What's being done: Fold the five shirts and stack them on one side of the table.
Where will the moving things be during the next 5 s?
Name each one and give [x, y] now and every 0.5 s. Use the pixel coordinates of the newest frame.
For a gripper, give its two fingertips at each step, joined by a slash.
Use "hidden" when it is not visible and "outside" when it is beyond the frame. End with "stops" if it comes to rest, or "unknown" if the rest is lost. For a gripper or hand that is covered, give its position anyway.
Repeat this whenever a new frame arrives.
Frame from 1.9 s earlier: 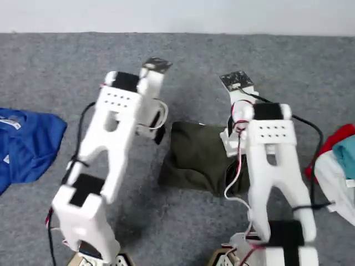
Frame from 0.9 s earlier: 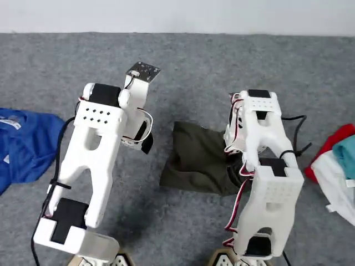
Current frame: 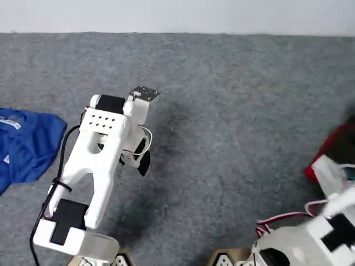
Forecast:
blue shirt with white print: [26, 146] [26, 146] [26, 146] [26, 146] [25, 148] [25, 150] [30, 149] [44, 143] [57, 137] [110, 136] [159, 135]
left gripper: [143, 176]/[123, 165] [143, 177]/[123, 166] [129, 147]/[105, 141] [20, 152]/[4, 156] [47, 138]/[27, 141] [74, 124]/[50, 126] [96, 116]/[73, 117] [111, 119]/[96, 119] [126, 122]/[119, 121] [148, 103]/[136, 108] [157, 89]/[138, 100]
right gripper: outside outside outside outside outside outside outside outside [335, 133]/[345, 141] [303, 129]/[315, 134] [262, 125]/[275, 127]

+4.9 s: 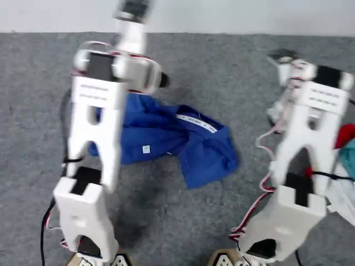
blue shirt with white print: [159, 136] [156, 134] [153, 132] [154, 127] [149, 165] [167, 184] [174, 189] [177, 189] [177, 191] [178, 194] [177, 188]
left gripper: [168, 83]/[150, 93] [115, 115]/[93, 126] [62, 146]/[36, 158] [69, 158]/[42, 166] [77, 156]/[47, 166] [94, 160]/[63, 166] [115, 164]/[85, 164] [120, 165]/[93, 162] [120, 164]/[101, 161] [119, 163]/[110, 160] [107, 136]/[100, 135]
right gripper: [272, 125]/[286, 127] [220, 126]/[233, 124] [169, 126]/[180, 121] [179, 103]/[184, 101] [186, 180]/[191, 176] [236, 176]/[242, 173] [259, 181]/[266, 179] [256, 185]/[264, 184] [256, 183]/[264, 182] [256, 181]/[263, 181] [254, 177]/[261, 177]

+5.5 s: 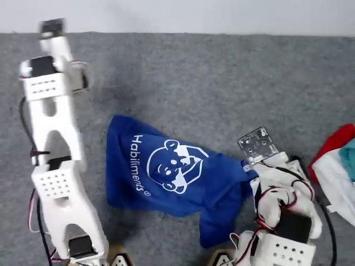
blue shirt with white print: [175, 177] [175, 177] [176, 177] [177, 177] [178, 177] [184, 174] [190, 169] [196, 163] [201, 153] [206, 144] [207, 142]
left gripper: [89, 91]/[79, 93] [109, 106]/[82, 111] [114, 111]/[85, 116] [116, 113]/[87, 117] [118, 114]/[89, 119] [120, 118]/[91, 122] [121, 122]/[92, 126] [124, 124]/[95, 128] [137, 120]/[108, 122] [149, 115]/[122, 116] [152, 113]/[142, 113]
right gripper: [251, 173]/[257, 173] [249, 172]/[258, 173] [248, 159]/[259, 160] [248, 143]/[260, 145] [248, 126]/[262, 129] [248, 123]/[260, 125] [248, 123]/[257, 124] [249, 123]/[256, 123] [253, 123]/[261, 124] [257, 123]/[266, 125] [252, 148]/[266, 147]

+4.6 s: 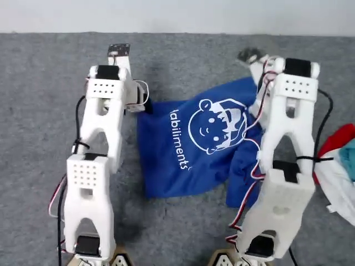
blue shirt with white print: [207, 142] [207, 142] [190, 133] [182, 131] [182, 131] [182, 131] [182, 132] [182, 132] [181, 132] [181, 132] [180, 135]
left gripper: [151, 114]/[124, 115] [152, 113]/[146, 112] [123, 102]/[118, 102] [112, 91]/[103, 93] [120, 101]/[105, 103] [139, 142]/[118, 138] [152, 174]/[129, 163] [154, 188]/[138, 177] [144, 186]/[139, 183] [135, 175]/[128, 171] [132, 170]/[121, 163]
right gripper: [257, 123]/[267, 125] [251, 154]/[265, 152] [251, 190]/[263, 183] [240, 200]/[251, 191] [236, 199]/[248, 192] [254, 203]/[266, 199] [259, 203]/[271, 200] [249, 197]/[262, 192] [247, 195]/[261, 190] [244, 196]/[257, 191] [237, 198]/[247, 193]

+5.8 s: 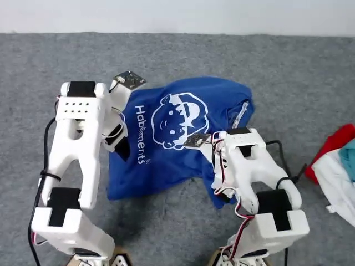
blue shirt with white print: [180, 139] [186, 146] [190, 152] [190, 154] [190, 154] [190, 154] [192, 156] [193, 157] stops
left gripper: [126, 161]/[108, 151] [126, 169]/[107, 157] [125, 172]/[106, 160] [125, 173]/[106, 160] [126, 173]/[106, 160] [124, 172]/[107, 160] [122, 177]/[106, 166] [121, 181]/[104, 169] stops
right gripper: [225, 202]/[231, 197] [245, 216]/[251, 212] [254, 227]/[260, 224] [258, 203]/[267, 202] [250, 151]/[263, 150] [235, 121]/[248, 118] [236, 118]/[244, 115] [237, 119]/[244, 117] [233, 119]/[242, 115] [231, 117]/[240, 112] [236, 107]/[244, 104]

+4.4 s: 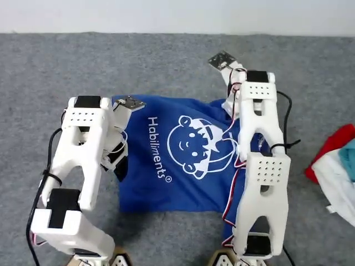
left gripper: [121, 182]/[104, 169] [121, 182]/[104, 169] [121, 182]/[104, 169] [121, 182]/[104, 169] [120, 181]/[104, 169] [119, 181]/[104, 169] [118, 181]/[104, 169] [118, 181]/[104, 169] [118, 181]/[104, 169] [118, 187]/[105, 176] [118, 189]/[105, 178]
right gripper: [230, 119]/[240, 114] [235, 109]/[244, 105] [240, 99]/[248, 97] [245, 93]/[251, 91] [247, 100]/[255, 98] [250, 106]/[258, 105] [251, 112]/[260, 111] [246, 114]/[255, 112] [241, 115]/[251, 113] [244, 127]/[251, 125] [240, 104]/[253, 103]

